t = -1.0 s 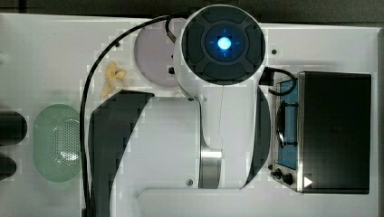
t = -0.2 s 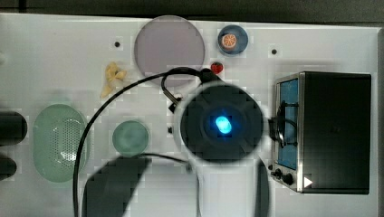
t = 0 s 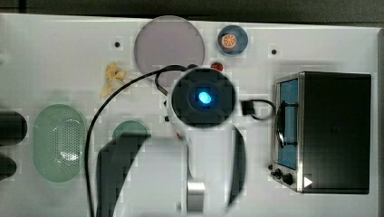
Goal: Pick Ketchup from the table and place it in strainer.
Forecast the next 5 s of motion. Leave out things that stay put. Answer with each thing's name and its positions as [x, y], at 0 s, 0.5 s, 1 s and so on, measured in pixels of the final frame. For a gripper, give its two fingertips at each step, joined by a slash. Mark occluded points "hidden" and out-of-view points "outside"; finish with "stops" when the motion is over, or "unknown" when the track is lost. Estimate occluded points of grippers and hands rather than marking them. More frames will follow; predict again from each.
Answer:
red ketchup bottle: [188, 122] hidden hidden hidden hidden hidden hidden [74, 117] [65, 129] [67, 136] [71, 139]
gripper: [209, 133]/[179, 111] [200, 137]/[172, 131] [199, 123]/[173, 124] [198, 124]/[174, 128] [196, 132]/[176, 135] [199, 129]/[181, 131] [191, 114]/[168, 118] [112, 117]/[85, 120] [69, 149]/[46, 152] [66, 151]/[45, 152] [72, 148]/[42, 150]

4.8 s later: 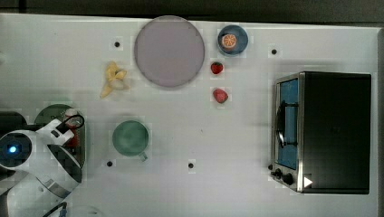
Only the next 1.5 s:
gripper: [72, 151]/[44, 153] [70, 141]/[39, 141] [98, 135]/[65, 124] [179, 111]/[150, 84]

